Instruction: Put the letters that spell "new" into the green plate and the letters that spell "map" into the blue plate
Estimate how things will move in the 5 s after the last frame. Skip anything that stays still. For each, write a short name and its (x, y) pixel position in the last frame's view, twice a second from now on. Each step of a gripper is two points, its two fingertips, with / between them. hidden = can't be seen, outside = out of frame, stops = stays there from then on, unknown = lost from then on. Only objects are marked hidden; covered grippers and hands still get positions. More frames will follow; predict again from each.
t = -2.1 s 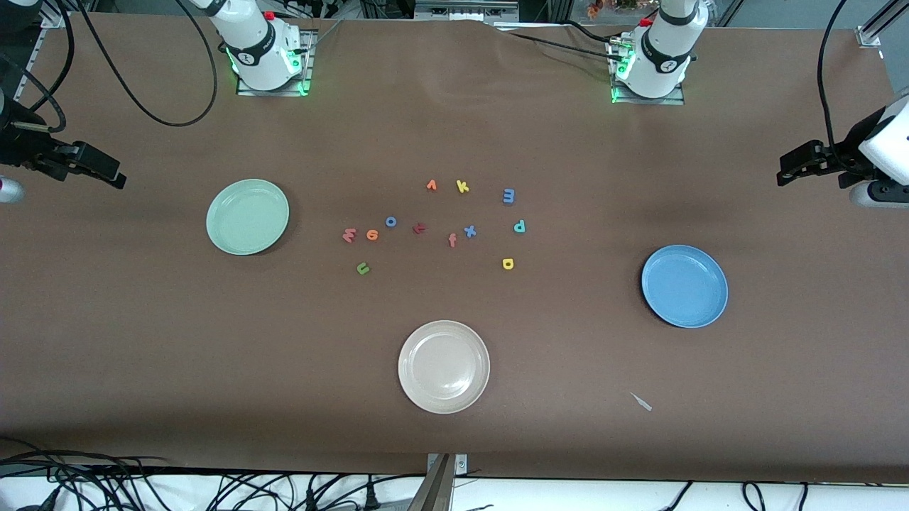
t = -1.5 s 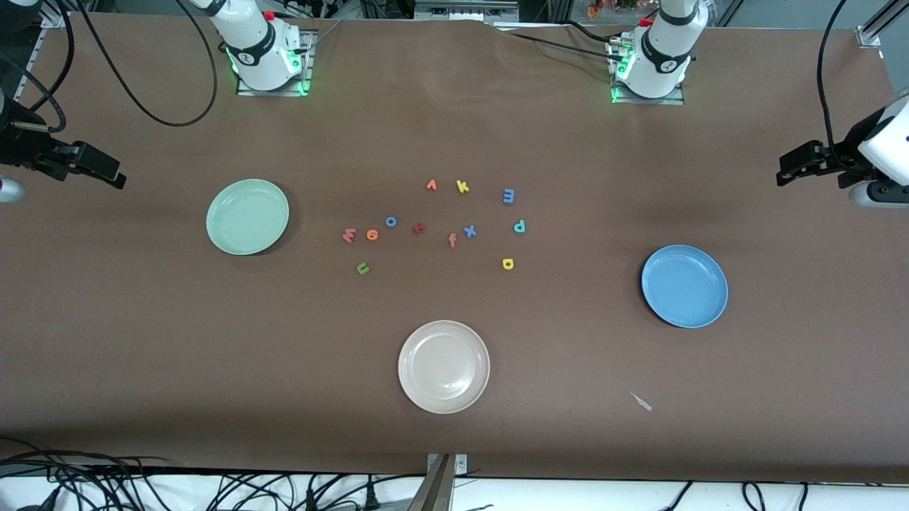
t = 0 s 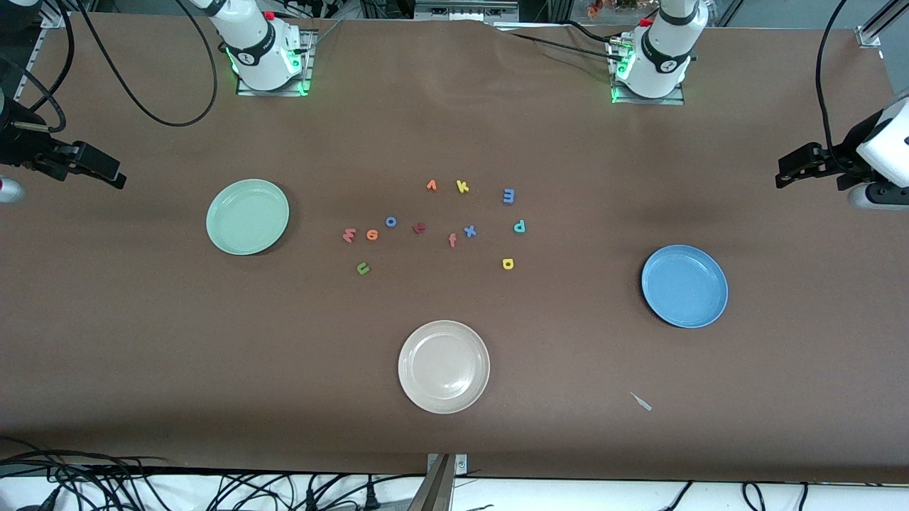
robot's left gripper: (779, 182)/(837, 184) (778, 182)/(835, 185) (778, 182)/(835, 185) (778, 182)/(835, 185) (778, 182)/(835, 185) (778, 182)/(835, 185) (778, 182)/(835, 185) (778, 182)/(835, 185) (771, 187)/(827, 190) (710, 189)/(760, 198) (639, 185)/(687, 195)
robot's right gripper: (68, 176)/(122, 184) (68, 176)/(122, 184) (68, 176)/(122, 184) (69, 176)/(122, 184) (69, 176)/(122, 184) (69, 176)/(122, 184) (69, 176)/(122, 184) (69, 176)/(122, 184) (93, 168)/(145, 174) (195, 202)/(242, 212) (293, 264)/(325, 285)

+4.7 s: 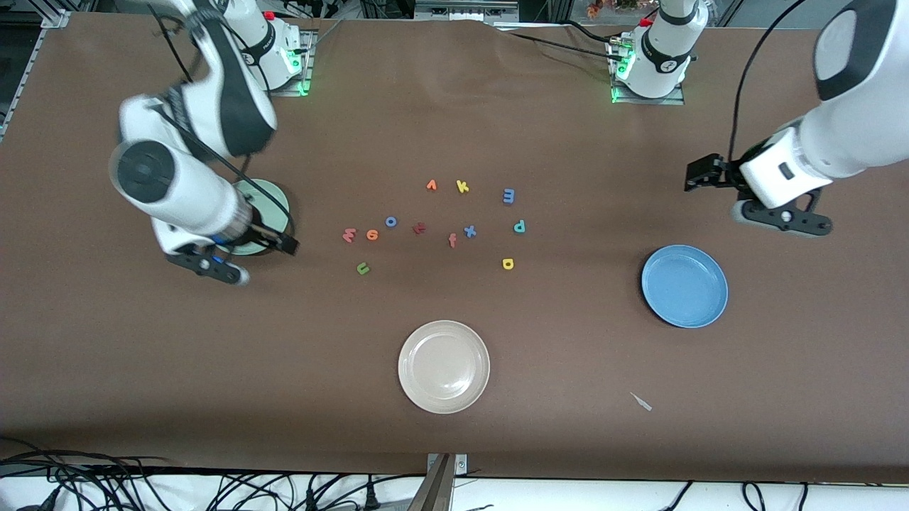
green letter n: (362, 268) (362, 268) (362, 268) hidden hidden hidden hidden (268, 209) hidden (268, 209) (268, 209)
robot's left gripper: (690, 186)/(739, 197) (601, 185)/(648, 193) (533, 184)/(574, 190) (501, 193)/(537, 196) (492, 194)/(523, 197) (497, 196)/(517, 198) (505, 199)/(515, 200) (568, 222)/(579, 224) (651, 244)/(662, 248) (668, 259)/(686, 267) (633, 256)/(671, 268)
robot's right gripper: (244, 232)/(286, 248) (317, 265)/(344, 288) (345, 261)/(362, 286) (350, 259)/(366, 284) (359, 266)/(366, 276) (327, 262)/(334, 269) (251, 222)/(260, 226) (250, 210)/(270, 219) (258, 215)/(287, 235) (321, 219)/(353, 235) (333, 226)/(357, 238)

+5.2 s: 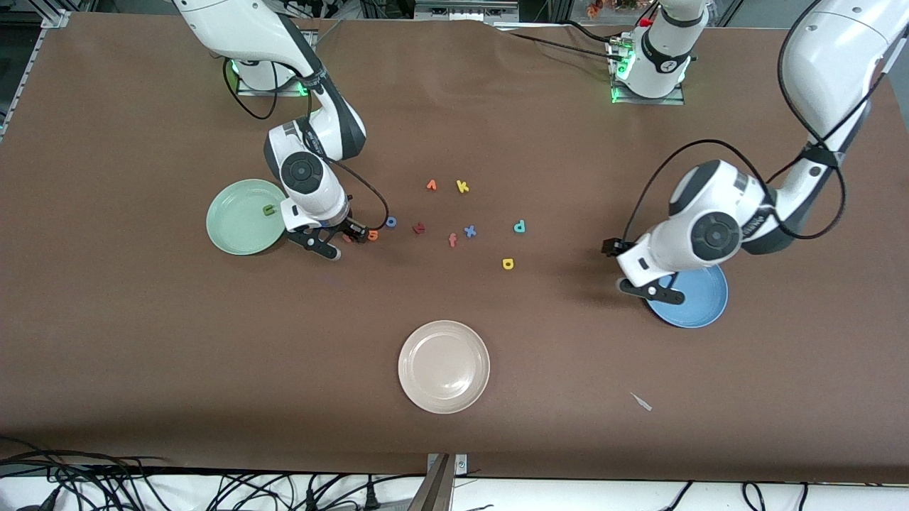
pink-red letter w: (349, 234) (349, 234) hidden hidden (271, 223) (271, 223) (271, 223) (271, 223) (271, 223) (271, 223) hidden
teal letter p: (520, 226) (520, 226) hidden hidden hidden hidden hidden hidden hidden (680, 291) (680, 291)
robot's left gripper: (614, 253)/(652, 262) (546, 234)/(582, 237) (513, 220)/(548, 219) (510, 229)/(535, 228) (516, 231)/(527, 231) (553, 237)/(564, 237) (627, 256)/(639, 259) (674, 266)/(690, 274) (620, 270)/(659, 279) (534, 262)/(572, 263) (499, 256)/(536, 254)
robot's right gripper: (334, 228)/(357, 239) (341, 233)/(352, 238) (333, 239)/(343, 244) (266, 218)/(276, 223) (254, 212)/(266, 217) (231, 210)/(266, 224) (256, 212)/(291, 229) (336, 224)/(362, 243) (354, 232)/(375, 248) (363, 232)/(379, 243) (363, 236)/(371, 242)

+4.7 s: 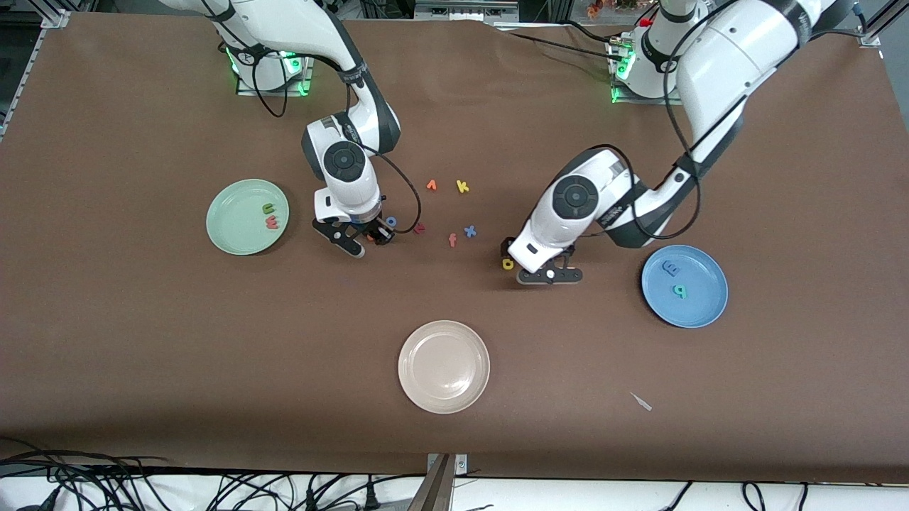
yellow letter a: (507, 263) hidden hidden hidden hidden hidden hidden hidden hidden (677, 281) (677, 281)
robot's left gripper: (513, 256)/(550, 256) (495, 255)/(532, 253) (493, 259)/(524, 256) (496, 260)/(516, 258) (501, 261)/(512, 260) (505, 265)/(516, 264) (543, 269)/(554, 269) (626, 267)/(637, 270) (681, 266)/(698, 272) (698, 263)/(738, 275) (727, 256)/(769, 262)
robot's right gripper: (365, 233)/(378, 242) (340, 236)/(349, 241) (246, 221)/(257, 224) (231, 214)/(249, 219) (205, 217)/(246, 226) (153, 221)/(202, 228) (78, 192)/(127, 198) (54, 161)/(110, 167) (58, 163)/(113, 169) (65, 160)/(119, 165) (67, 159)/(121, 164)

